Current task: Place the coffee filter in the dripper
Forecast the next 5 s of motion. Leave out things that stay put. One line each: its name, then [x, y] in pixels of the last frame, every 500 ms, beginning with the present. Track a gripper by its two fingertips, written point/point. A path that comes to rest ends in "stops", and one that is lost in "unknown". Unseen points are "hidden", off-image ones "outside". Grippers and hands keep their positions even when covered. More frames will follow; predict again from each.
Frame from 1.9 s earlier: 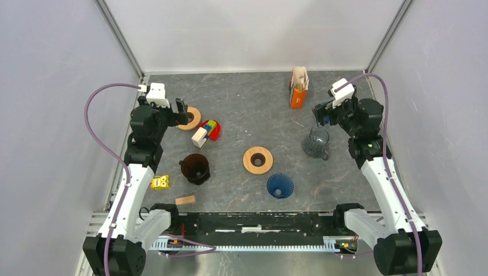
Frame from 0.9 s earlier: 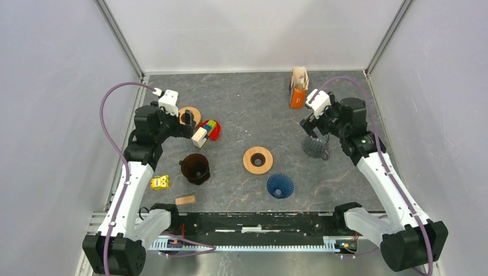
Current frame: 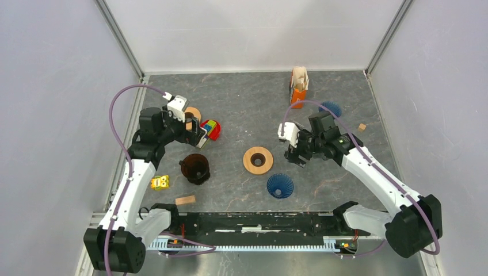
dark brown glass server: [195, 168] [195, 168] [195, 168] [216, 151] [231, 139] [237, 137] stops
wooden ring holder: [258, 160] [258, 160] [258, 160] [258, 160] [258, 160] [258, 160] [258, 160] [258, 161] [249, 135] [239, 129] [236, 131]
robot's left gripper: [186, 123]/[204, 131] [187, 132]/[203, 142] [184, 160]/[190, 166] [209, 156]/[210, 156] [227, 128]/[227, 128] [228, 131]/[234, 133] [218, 119]/[233, 125] [206, 113]/[222, 118] [195, 107]/[212, 111] [191, 106]/[209, 110] [190, 107]/[208, 111]
robot's right gripper: [288, 160]/[292, 142] [290, 167]/[294, 149] [291, 167]/[296, 150] [292, 164]/[297, 147] [277, 151]/[284, 135] [262, 158]/[269, 142] [258, 156]/[265, 142] [260, 155]/[263, 148] [251, 130]/[254, 121] [239, 120]/[242, 113] [237, 125]/[240, 118]

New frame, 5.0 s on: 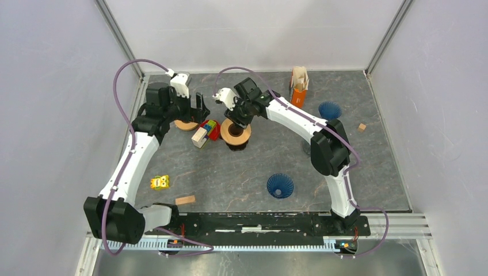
blue ribbed dripper: [280, 186] [280, 186] [280, 186] [280, 186] [280, 186] [268, 170] [238, 126] stops
robot's left gripper: [190, 107]/[208, 111] [187, 108]/[206, 112] [185, 111]/[204, 116] [183, 111]/[202, 117] [186, 113]/[205, 119] [186, 115]/[205, 122] [189, 115]/[208, 122] [193, 113]/[211, 119] [206, 114]/[221, 119] [219, 116]/[230, 120] [223, 121]/[228, 122]
robot's right gripper: [237, 125]/[240, 118] [235, 126]/[241, 114] [252, 127]/[258, 107] [281, 178]/[281, 160] [281, 181]/[281, 171] [271, 164]/[271, 164] [240, 112]/[240, 112] stops

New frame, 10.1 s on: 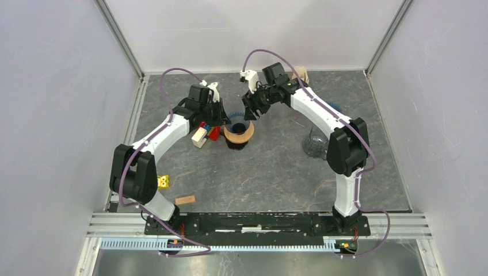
orange filter box: [298, 91] [298, 91] [298, 91] [299, 93] [301, 96] [299, 104] [279, 117] stops
paper coffee filter: [300, 80] hidden hidden hidden hidden hidden hidden [279, 112] stops
robot's left gripper: [230, 123]/[230, 123] [228, 123]/[228, 123] [226, 124]/[226, 124] [224, 126]/[226, 126] [221, 124]/[229, 123] [217, 110]/[228, 109] stops
robot's right gripper: [245, 118]/[252, 109] [269, 97]/[279, 88] [286, 84]/[298, 75] [290, 89]/[296, 84] [293, 92]/[294, 90] [293, 106]/[293, 106] [276, 121]/[276, 120] [274, 110]/[280, 102] [278, 101]/[282, 97] [279, 109]/[282, 105] [280, 110]/[282, 107]

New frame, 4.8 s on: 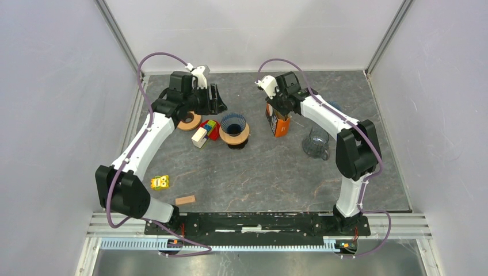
robot's right gripper: [279, 111]/[283, 107] [281, 104]/[281, 104] [280, 98]/[280, 98] [279, 98]/[282, 95] [277, 101]/[279, 99] [277, 100]/[280, 97] [279, 99]/[282, 96] [279, 101]/[281, 99] [280, 99]/[280, 99] [279, 93]/[279, 93] [280, 93]/[280, 93]

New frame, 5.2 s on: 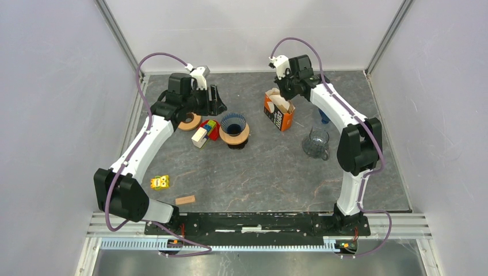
paper coffee filter: [280, 103] [280, 104] [280, 104] [280, 104] [280, 105] [280, 105] [280, 104] [279, 99] [282, 86] [271, 89] [260, 108]
robot's left gripper: [214, 107]/[226, 108] [214, 108]/[226, 109] [213, 108]/[226, 108] [213, 109]/[226, 109] [214, 108]/[226, 109] [214, 108]/[226, 109] [213, 108]/[226, 109] [213, 108]/[226, 109] [219, 99]/[231, 101] [236, 84]/[246, 97] [252, 96]/[257, 114]
robot's right gripper: [281, 94]/[281, 94] [279, 97]/[280, 96] [278, 97]/[282, 95] [280, 97]/[283, 95] [283, 101]/[284, 100] [283, 100]/[283, 100] [282, 97]/[282, 97] [282, 91]/[282, 91] [288, 76]/[288, 76] [282, 79]/[282, 79] [269, 98]/[269, 98]

